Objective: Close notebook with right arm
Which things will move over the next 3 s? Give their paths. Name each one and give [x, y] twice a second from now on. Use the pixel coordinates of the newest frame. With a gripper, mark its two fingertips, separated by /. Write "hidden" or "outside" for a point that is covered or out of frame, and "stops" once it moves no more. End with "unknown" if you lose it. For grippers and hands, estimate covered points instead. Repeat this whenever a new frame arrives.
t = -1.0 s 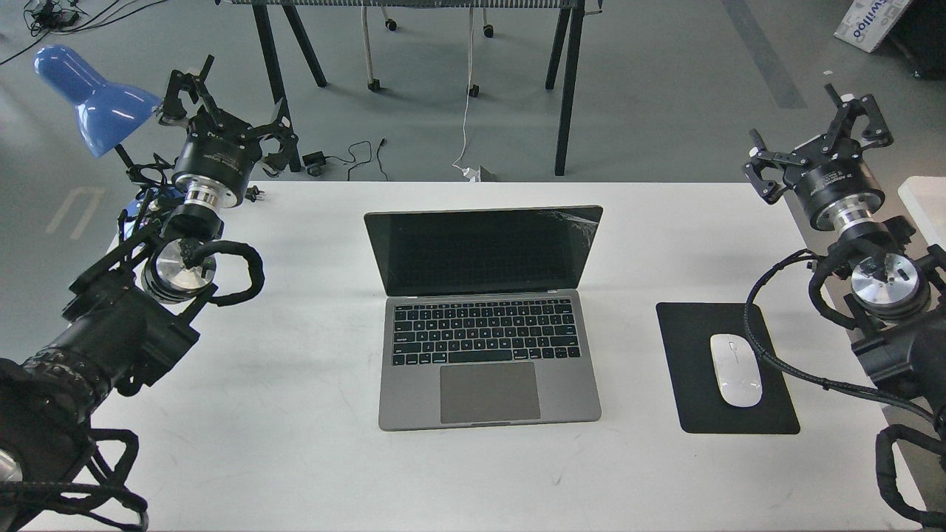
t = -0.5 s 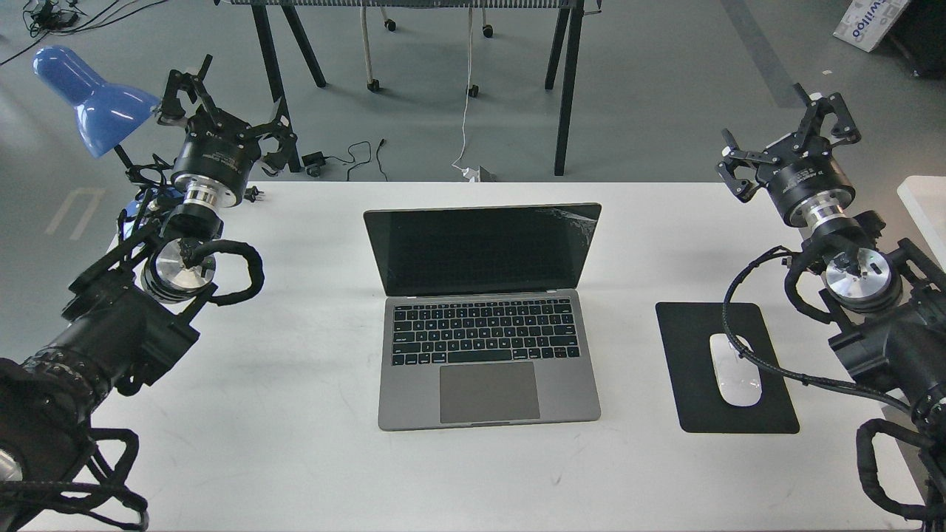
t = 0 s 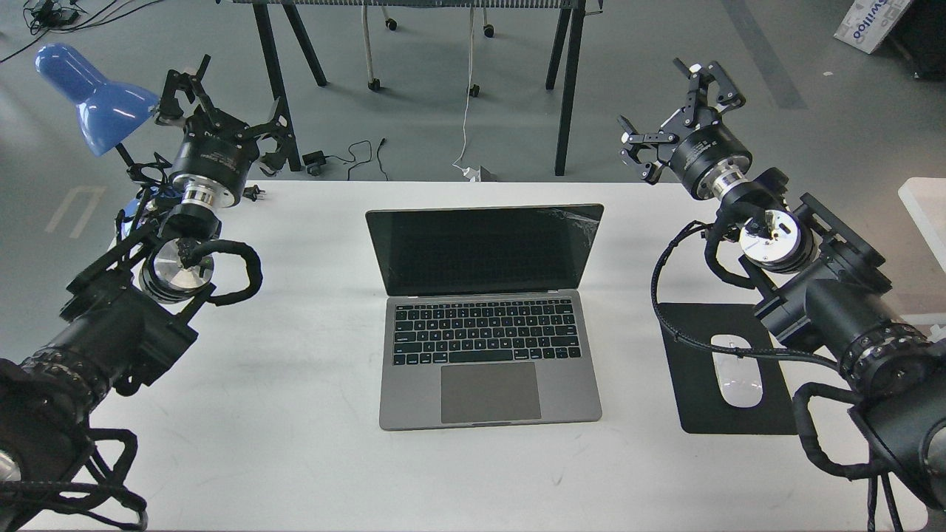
grey laptop: [486, 318] [486, 333] [488, 357] stops
robot's right gripper: [679, 61]/[626, 113] [619, 129]/[585, 188] [586, 226]/[573, 286] [557, 306]/[569, 359] [562, 307]/[575, 359] [561, 266]/[567, 320] [746, 24]/[692, 89]

